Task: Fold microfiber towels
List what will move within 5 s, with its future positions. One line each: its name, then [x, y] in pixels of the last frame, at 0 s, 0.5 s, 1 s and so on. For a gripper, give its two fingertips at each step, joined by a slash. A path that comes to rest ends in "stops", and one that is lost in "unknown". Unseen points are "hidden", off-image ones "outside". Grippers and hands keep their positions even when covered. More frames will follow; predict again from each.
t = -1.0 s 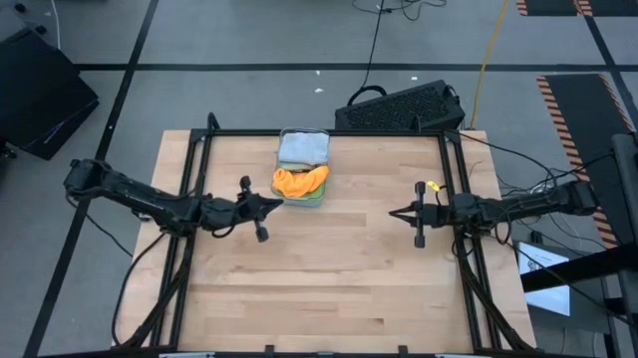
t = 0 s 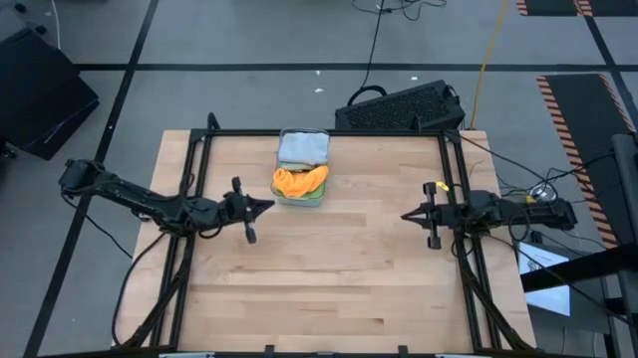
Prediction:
robot's left gripper: [275, 202]/[276, 203] [273, 208]/[273, 209] [265, 217]/[265, 217] [255, 213]/[255, 214] [248, 210]/[248, 210] [250, 207]/[250, 208] stops

